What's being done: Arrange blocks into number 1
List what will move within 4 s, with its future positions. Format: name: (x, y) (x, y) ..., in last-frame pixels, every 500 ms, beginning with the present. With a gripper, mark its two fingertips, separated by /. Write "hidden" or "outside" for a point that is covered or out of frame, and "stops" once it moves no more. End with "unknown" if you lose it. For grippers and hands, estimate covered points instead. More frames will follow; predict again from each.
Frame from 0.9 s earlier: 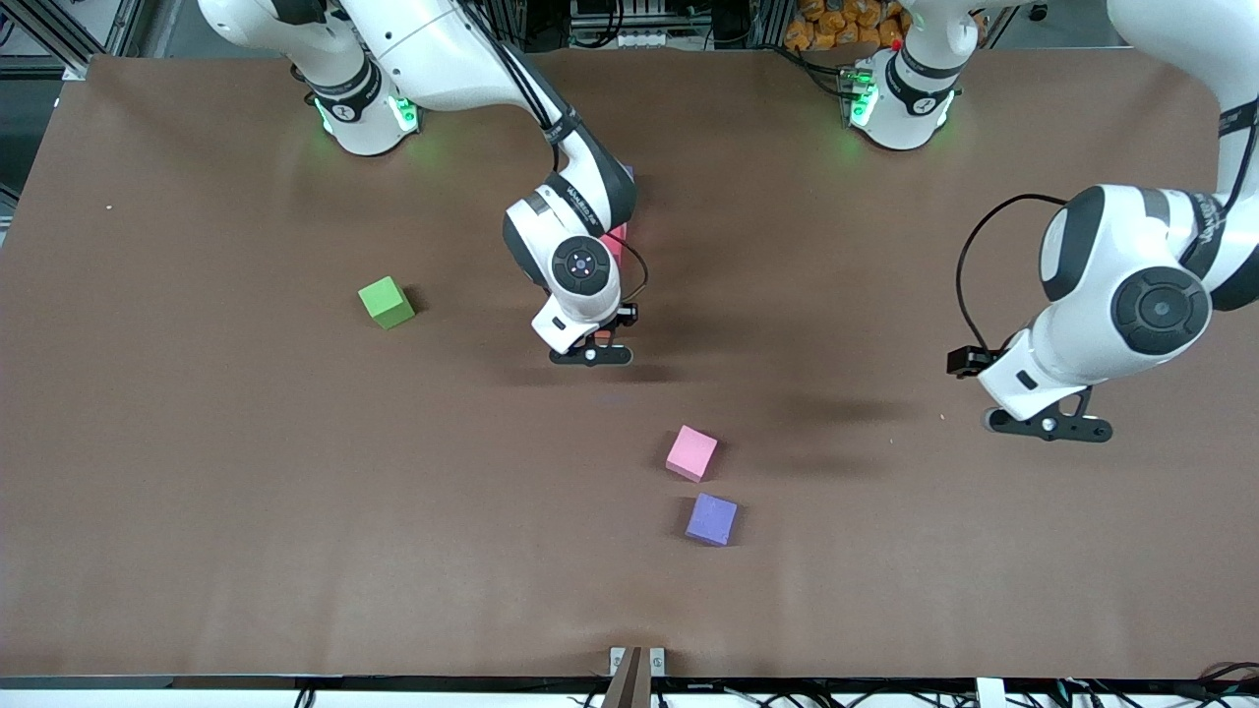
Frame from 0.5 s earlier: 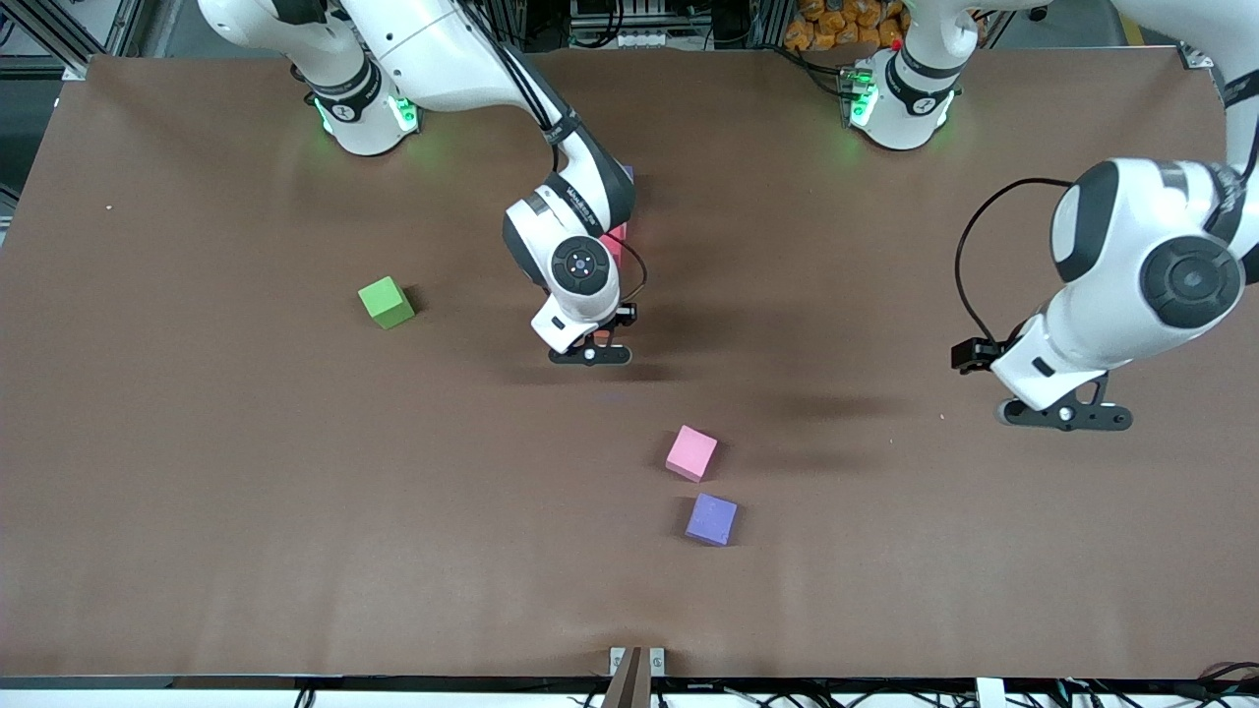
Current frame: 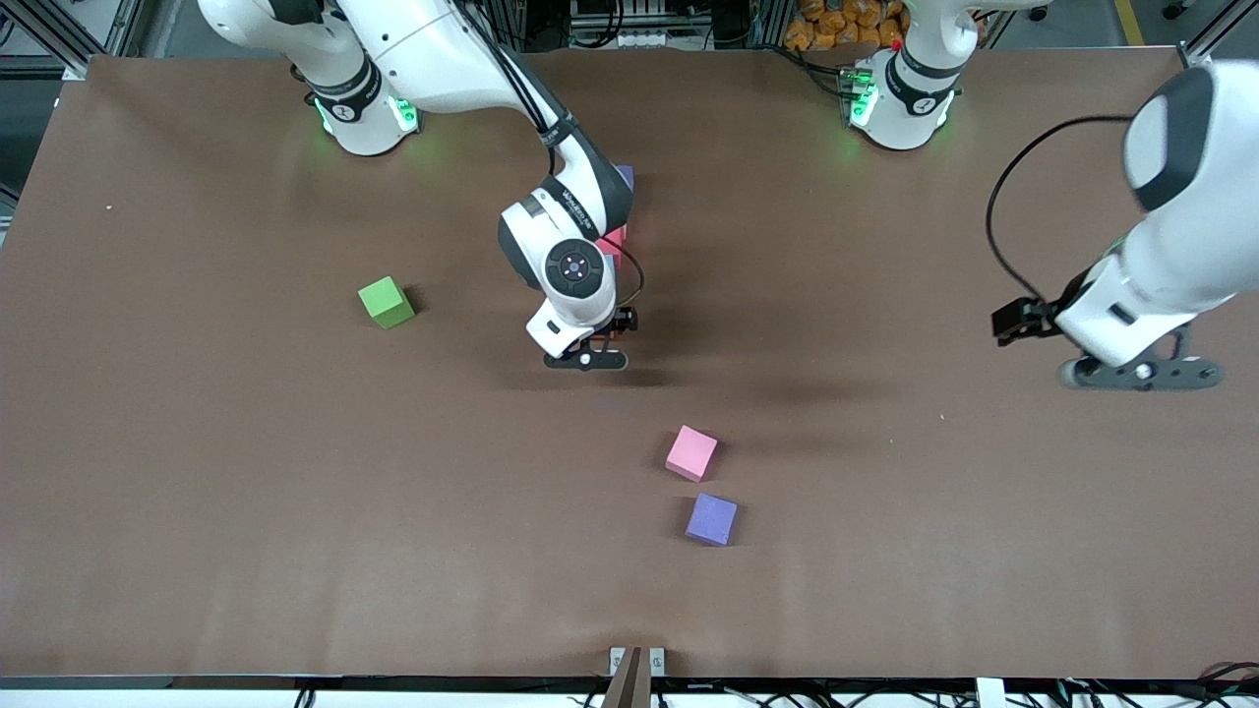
robot's left gripper: (1001, 342)/(1078, 343) (1042, 287)/(1125, 289) (1088, 231)/(1180, 234) (1073, 238)/(1163, 241) stops
robot's right gripper: (568, 328)/(618, 328) (518, 341)/(577, 346) (404, 352)/(472, 359) (203, 354)/(281, 351) (114, 347)/(193, 341) (82, 328)/(162, 323) stops

